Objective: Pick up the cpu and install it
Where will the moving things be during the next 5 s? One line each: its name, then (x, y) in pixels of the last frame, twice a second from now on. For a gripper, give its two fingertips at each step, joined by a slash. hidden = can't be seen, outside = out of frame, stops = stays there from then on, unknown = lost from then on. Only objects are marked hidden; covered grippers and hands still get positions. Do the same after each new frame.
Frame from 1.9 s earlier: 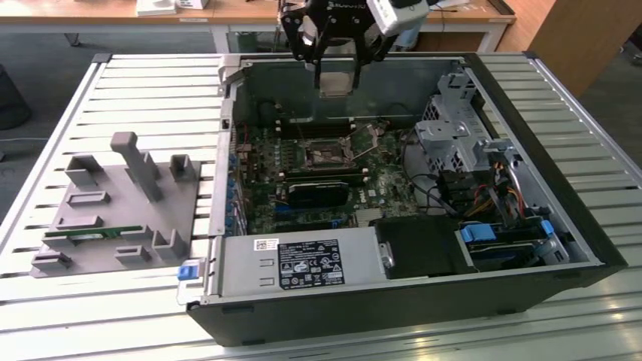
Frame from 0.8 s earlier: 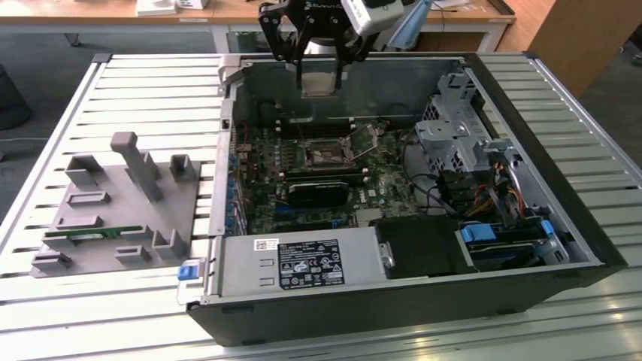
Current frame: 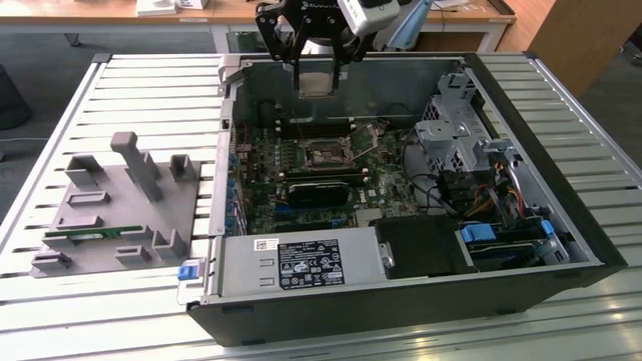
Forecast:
silver CPU chip: (315, 84) (314, 84) (312, 84) (310, 84) (309, 84) (307, 84) (305, 84) (304, 84) stops
gripper: (331, 92)/(299, 92) (330, 92)/(298, 92) (328, 92)/(296, 92) (327, 92)/(295, 92) (325, 92)/(293, 92) (324, 92)/(291, 92) (322, 93)/(290, 92) (321, 93)/(288, 93) stops

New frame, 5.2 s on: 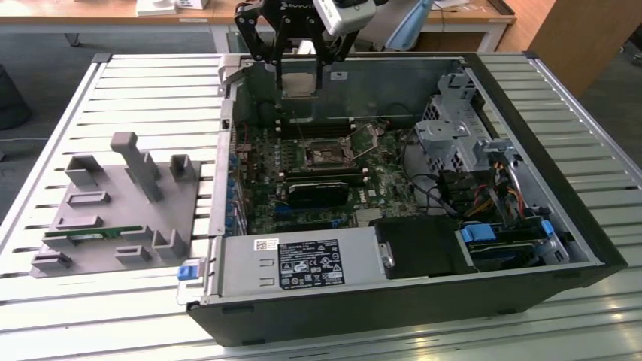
silver CPU chip: (298, 85) (297, 85) (295, 85) (294, 85) (292, 85) (291, 85) (294, 85) (301, 85) (309, 84) (319, 84) (330, 83)
gripper: (316, 93)/(283, 93) (314, 93)/(282, 93) (312, 93)/(280, 93) (311, 93)/(278, 93) (309, 93)/(277, 93) (308, 93)/(275, 93) (310, 93)/(277, 93) (318, 93)/(285, 93) (325, 92)/(293, 92) (336, 91)/(304, 91) (346, 90)/(314, 90)

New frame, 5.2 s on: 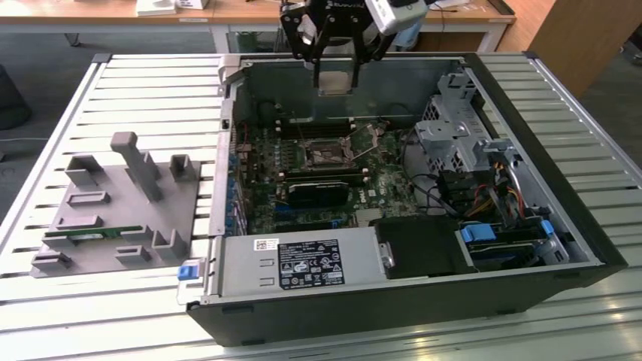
silver CPU chip: (334, 83) (340, 83) (346, 82) stops
gripper: (349, 90)/(317, 90) (356, 90)/(325, 90) (361, 90)/(329, 90) (361, 90)/(330, 90) (362, 91)/(330, 90) stops

